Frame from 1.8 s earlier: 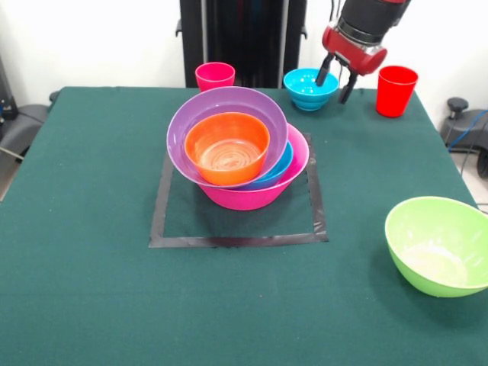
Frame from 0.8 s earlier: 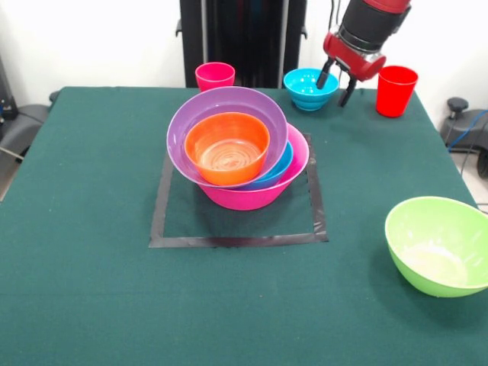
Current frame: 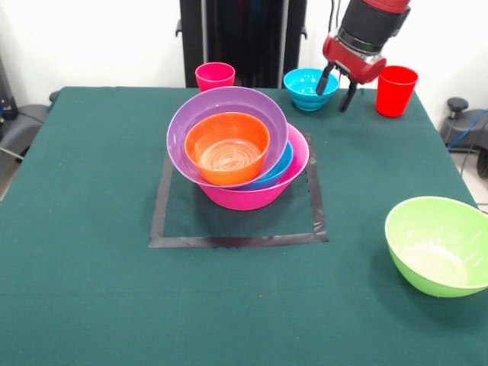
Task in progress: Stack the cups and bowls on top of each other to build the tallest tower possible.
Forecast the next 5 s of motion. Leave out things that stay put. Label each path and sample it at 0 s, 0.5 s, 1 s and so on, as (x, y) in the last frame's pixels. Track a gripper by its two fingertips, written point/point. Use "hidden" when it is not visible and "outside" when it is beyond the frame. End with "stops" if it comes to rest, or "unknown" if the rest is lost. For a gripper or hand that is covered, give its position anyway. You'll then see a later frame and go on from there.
small light blue bowl: (310, 88) (310, 88) (310, 88) (310, 88) (310, 88) (310, 88) (310, 88) (310, 88) (309, 89) (306, 90) (299, 95)
gripper: (338, 108)/(322, 96) (333, 105)/(318, 92) (331, 103)/(316, 90) (323, 105)/(309, 91) (317, 104)/(303, 91) (320, 105)/(308, 92) (325, 108)/(313, 95) (327, 110)/(315, 97) (324, 111)/(313, 98) (303, 108)/(293, 95) (284, 106)/(277, 93)

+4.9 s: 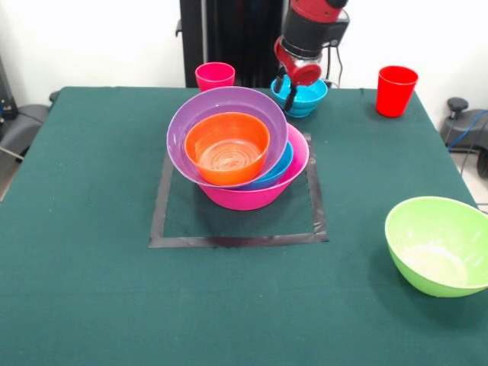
small light blue bowl: (299, 95) (301, 94) (301, 94) (301, 94) (300, 95) (296, 91) (292, 86) (296, 70) (310, 37) (301, 27) (255, 42)
gripper: (284, 107)/(277, 93) (295, 105)/(288, 92) (306, 108)/(298, 95) (299, 117)/(292, 105) (296, 123)/(289, 111) (297, 107)/(296, 106) (297, 105)/(297, 105) (298, 87)/(298, 87) (322, 52)/(322, 52) (324, 43)/(324, 43) (265, 64)/(265, 64)

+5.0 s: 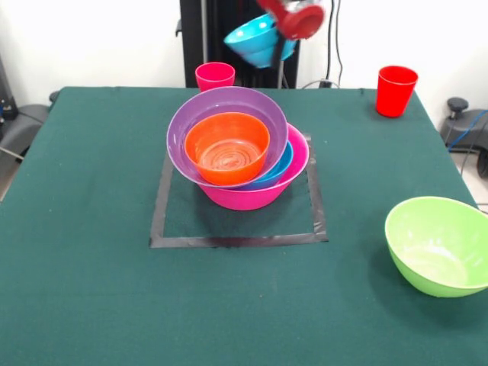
small light blue bowl: (261, 40) (206, 57) (212, 89) (222, 108) (231, 117) (239, 114) (234, 110) (228, 108) (226, 132) (220, 140) (222, 141)
gripper: (274, 61)/(274, 61) (216, 79)/(216, 79) (221, 112)/(221, 112) (235, 146)/(235, 146) (244, 148)/(244, 148) (255, 145)/(255, 145) (250, 138)/(250, 138) (244, 134)/(244, 134) (242, 138)/(241, 137) (247, 148)/(231, 127) (248, 128)/(232, 105)

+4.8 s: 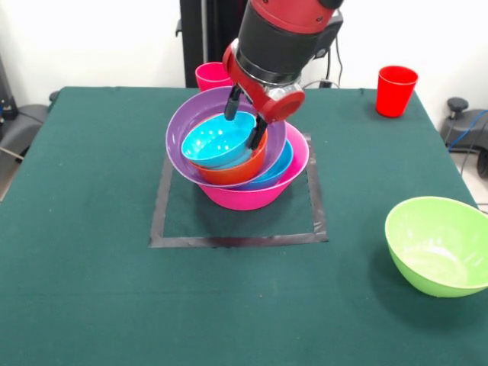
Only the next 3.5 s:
gripper: (246, 144)/(230, 122) (257, 86)/(241, 61) (298, 39)/(277, 14) (380, 124)/(350, 104) (398, 198)/(373, 176) (379, 214)/(357, 191) (409, 143)/(386, 121) (431, 37)/(407, 21)

